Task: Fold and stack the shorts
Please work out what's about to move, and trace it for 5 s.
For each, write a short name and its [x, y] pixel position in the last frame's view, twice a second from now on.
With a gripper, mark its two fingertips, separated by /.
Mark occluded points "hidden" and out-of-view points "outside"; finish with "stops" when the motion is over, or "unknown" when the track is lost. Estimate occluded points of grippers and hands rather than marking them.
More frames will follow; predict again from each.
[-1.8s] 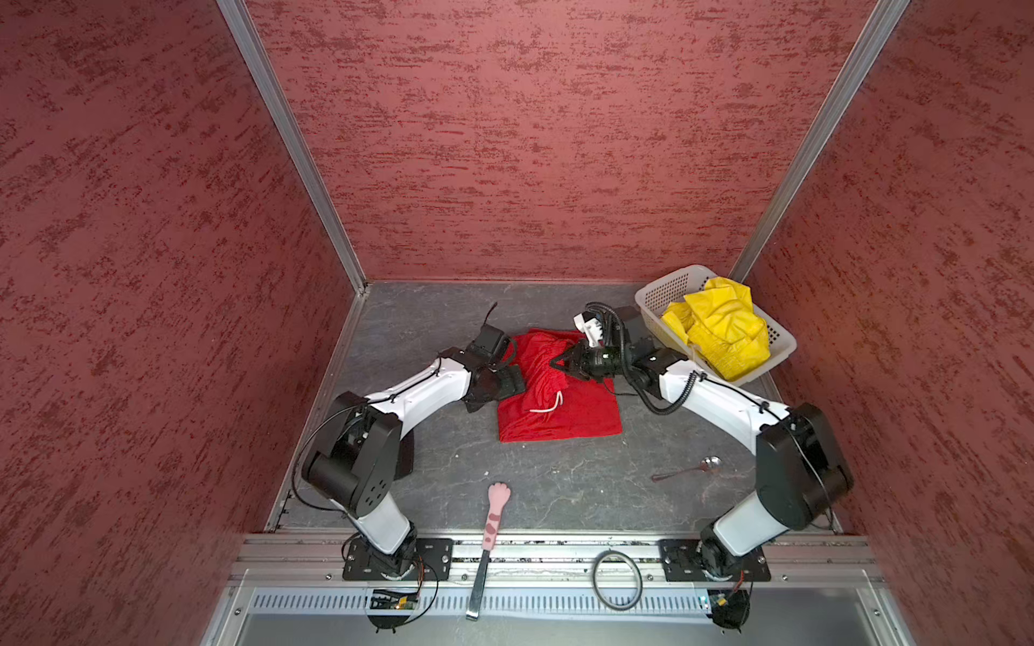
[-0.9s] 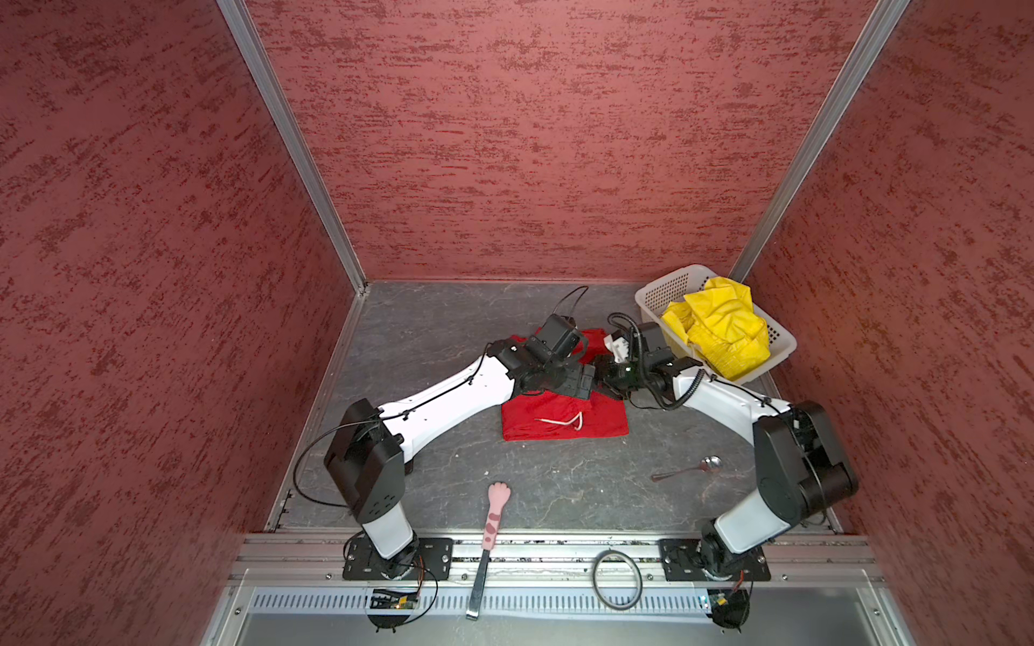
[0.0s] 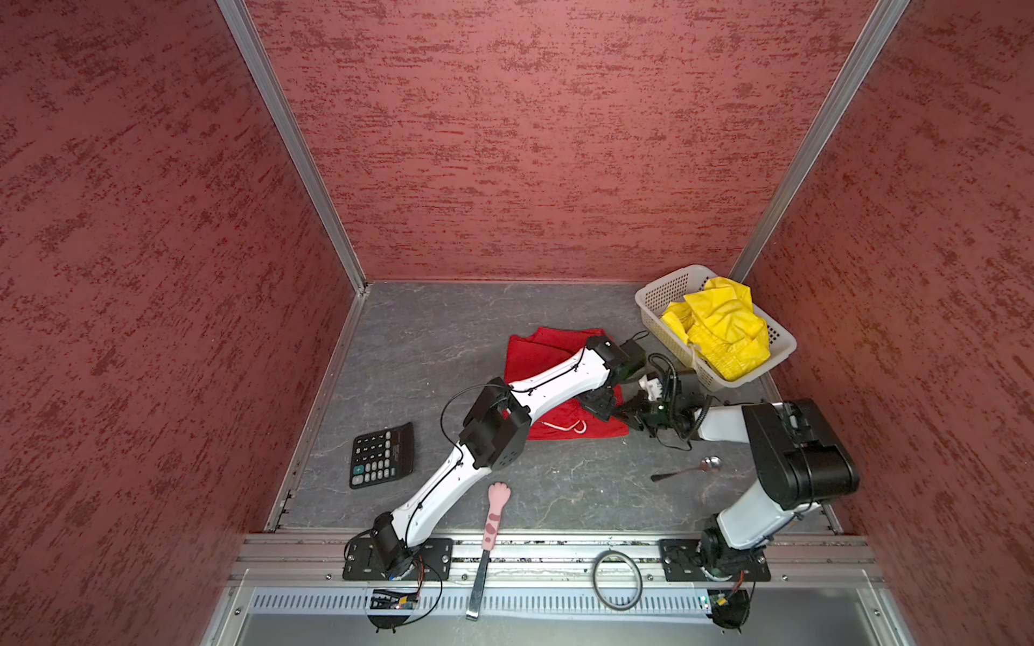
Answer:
red shorts: [562, 386] [562, 385] [564, 385] [567, 379] [545, 376] [530, 384] [536, 390] [541, 390] stops
robot's left gripper: [562, 393]/[594, 412] [570, 407]/[571, 408] [564, 365]/[567, 366] [518, 348]/[520, 348] [504, 342]/[506, 341] [509, 349]/[511, 348] [541, 357]/[544, 357] [561, 379]/[598, 376] [526, 383]/[540, 380] [505, 440]/[518, 437] [499, 382]/[530, 371]
robot's right gripper: [611, 411]/[611, 411] [609, 413]/[609, 413] [614, 413]/[614, 413] [572, 377]/[572, 377] [510, 388]/[510, 388] [510, 390]/[510, 390] [581, 399]/[581, 399] [592, 419]/[592, 419] [569, 360]/[569, 361] [560, 375]/[560, 375] [561, 353]/[561, 354]

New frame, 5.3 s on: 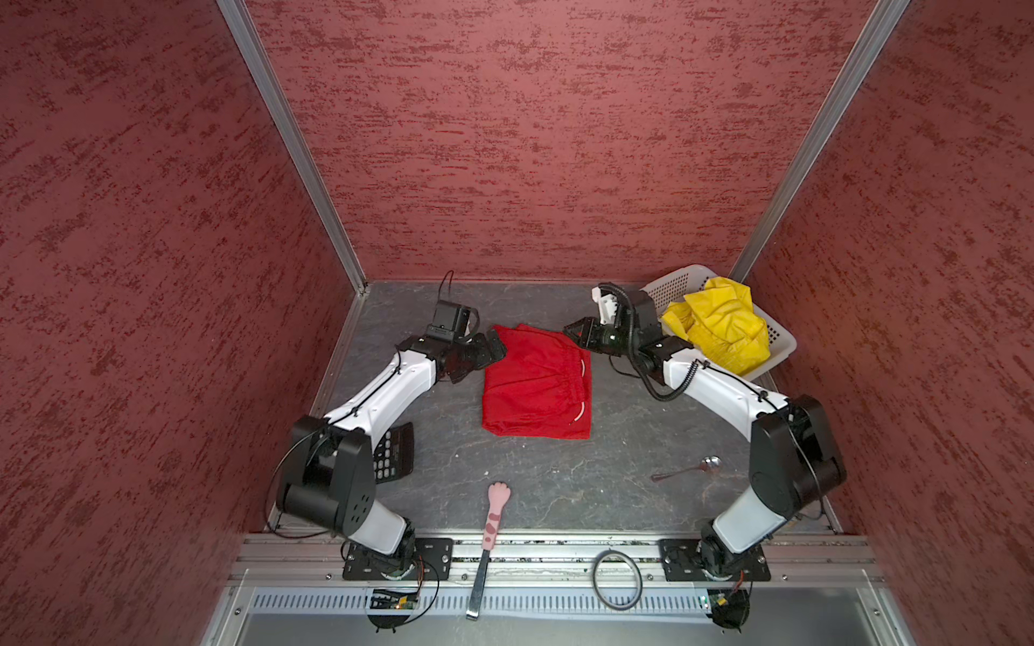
red shorts: [536, 381] [536, 381] [475, 339] [418, 323] [414, 330] [406, 330] stops
yellow shorts: [719, 328] [719, 328] [719, 328] [719, 328] [719, 328] [718, 330] [716, 331] [708, 297] [619, 265] [608, 339] [604, 340]
robot's left gripper: [474, 366]/[506, 349] [493, 387]/[505, 379] [437, 321]/[438, 321] [373, 325]/[392, 305] [383, 304]/[395, 294] [417, 323]/[432, 313] [459, 332]/[469, 327] [468, 314]/[475, 310] [468, 331]/[483, 322] [472, 345]/[501, 330] [558, 361]/[589, 357]
robot's right gripper: [565, 330]/[571, 332] [571, 344]/[580, 347] [572, 350]/[580, 354] [571, 356]/[579, 359] [599, 300]/[612, 305] [676, 297]/[711, 314] [705, 344]/[725, 355] [716, 247]/[718, 248] [645, 236]/[646, 237] [622, 338]/[647, 347] [655, 322]/[678, 335]

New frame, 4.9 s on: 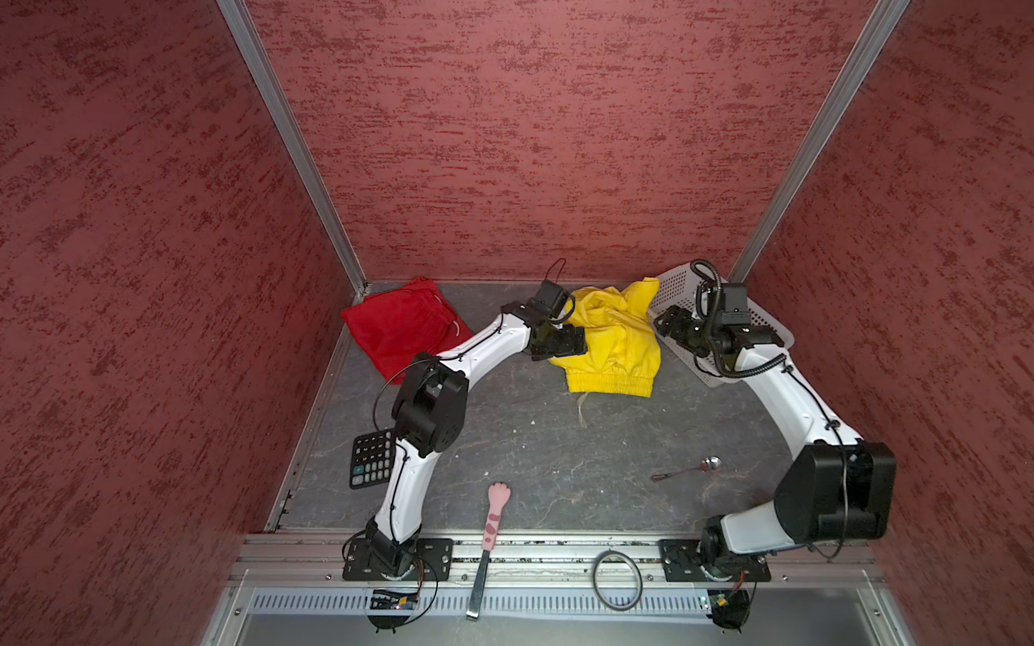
yellow shorts: [609, 339] [584, 341] [558, 343] [534, 347] [532, 346] [530, 346] [531, 346] [532, 355] [527, 370] [523, 373] [553, 315]
robot's left gripper: [553, 352]/[585, 348] [578, 363]/[579, 363] [487, 339]/[515, 334] [474, 390]/[501, 386] [494, 414]/[522, 395] [500, 399]/[516, 383] [495, 384]/[507, 372] [495, 362]/[496, 361] [453, 361]/[454, 361] [453, 372]/[454, 372] [450, 297]/[451, 296]
robot's right gripper: [654, 322]/[678, 335] [650, 336]/[672, 348] [579, 376]/[602, 377] [553, 343]/[574, 344] [538, 339]/[559, 341] [544, 363]/[563, 365] [547, 365]/[565, 368] [550, 375]/[568, 377] [593, 344]/[614, 349] [558, 348]/[576, 354] [601, 267]/[602, 267]

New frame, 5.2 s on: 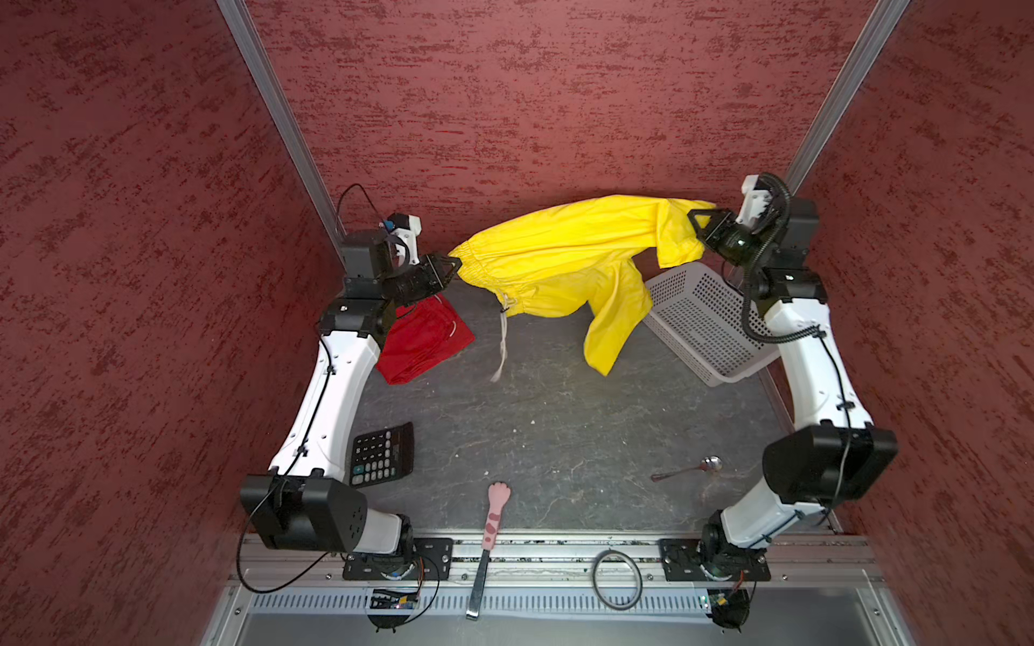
yellow shorts: [578, 265] [551, 347] [546, 350] [546, 350] [556, 332] [587, 291] [596, 303] [583, 333] [567, 361] [550, 389] [548, 392]
robot's left gripper: [456, 262]/[457, 262] [468, 378]/[468, 377] [462, 384]/[463, 383] [461, 383]/[462, 382] [456, 318]/[456, 317] [427, 228]/[428, 228] [430, 222]/[431, 222] [448, 324]/[449, 324] [441, 316]/[459, 296] [420, 326]/[429, 319] [435, 433]/[459, 420]
robot's right gripper: [693, 213]/[695, 215] [657, 369]/[673, 385] [633, 380]/[651, 390] [627, 373]/[643, 381] [657, 311]/[657, 311] [793, 179]/[794, 179] [837, 127]/[838, 127] [640, 273]/[641, 273] [618, 251]/[636, 256] [630, 331]/[648, 332] [627, 454]/[648, 455]

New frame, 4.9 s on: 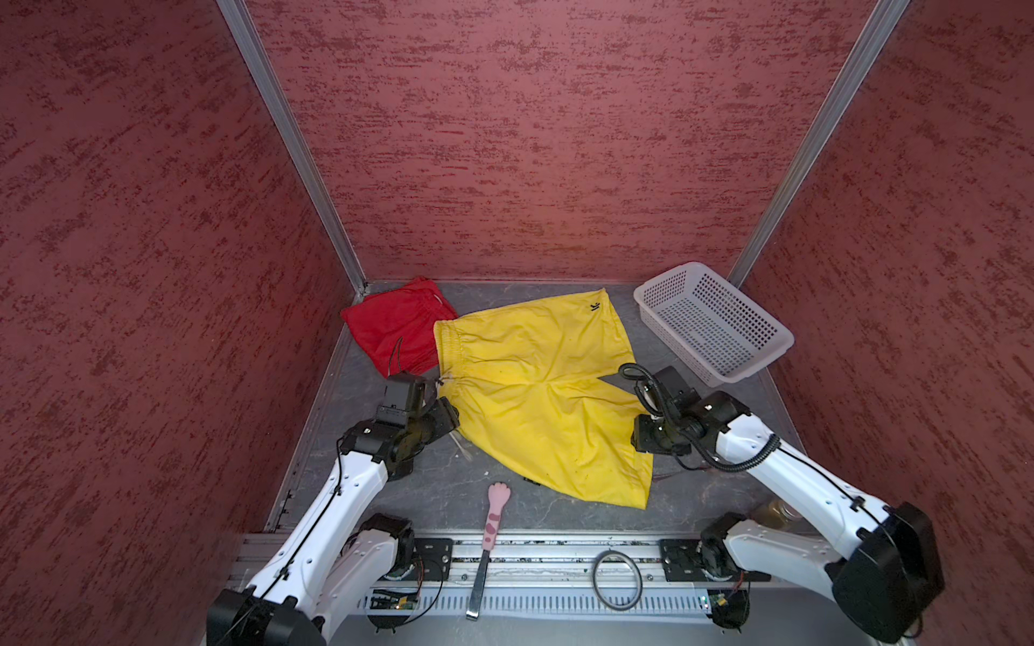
yellow shorts: [548, 392] [548, 392] [548, 392] [544, 382] [546, 367] [547, 367] [548, 364] [557, 357] [568, 354] [575, 370] [589, 376]
robot's left gripper: [433, 426]/[457, 412] [442, 430]/[466, 417] [444, 415]/[468, 402] [435, 394]/[461, 378] [451, 404]/[472, 395] [450, 435]/[475, 424] [464, 415]/[475, 410] [471, 384]/[472, 384] [466, 374]/[467, 374] [502, 441]/[503, 440] [521, 443]/[521, 442]
robot's right gripper: [632, 442]/[652, 443] [615, 490]/[639, 490] [618, 502]/[646, 503] [604, 418]/[604, 418] [638, 389]/[638, 389] [638, 382]/[638, 382] [638, 383]/[639, 383] [651, 378]/[652, 379] [679, 350]/[679, 351] [689, 354]/[690, 354] [688, 324]/[688, 324]

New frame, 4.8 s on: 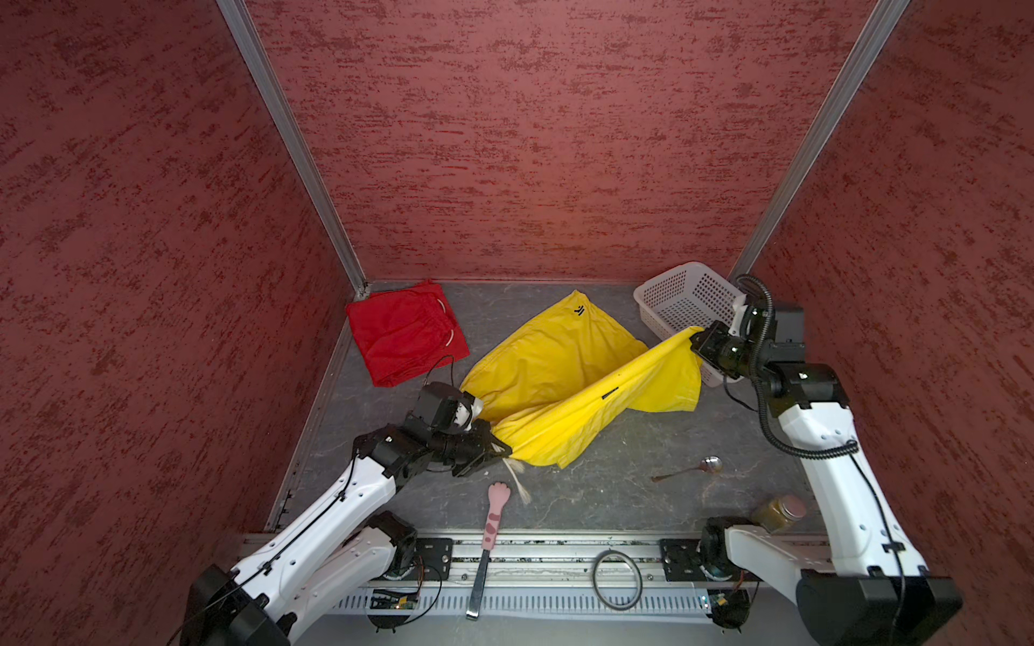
yellow shorts: [578, 380] [590, 377] [588, 384] [588, 388] [588, 388] [588, 388] [588, 388] [591, 381] [597, 377] [599, 378] [594, 332]
robot's left gripper: [509, 454]/[511, 453] [518, 387]/[519, 386] [486, 385]/[500, 368] [497, 385]/[510, 375] [505, 389]/[524, 376] [508, 386]/[525, 375] [505, 390]/[523, 379] [518, 362]/[518, 362] [528, 357]/[529, 356] [533, 371]/[539, 365] [537, 320]/[537, 320]
robot's right gripper: [694, 337]/[694, 337] [693, 305]/[694, 305] [687, 335]/[687, 335] [676, 338]/[676, 338] [674, 338]/[674, 338] [671, 339]/[672, 339] [670, 340]/[671, 340] [669, 339]/[669, 339] [669, 339]/[669, 339] [669, 339]/[669, 339] [678, 315]/[678, 315]

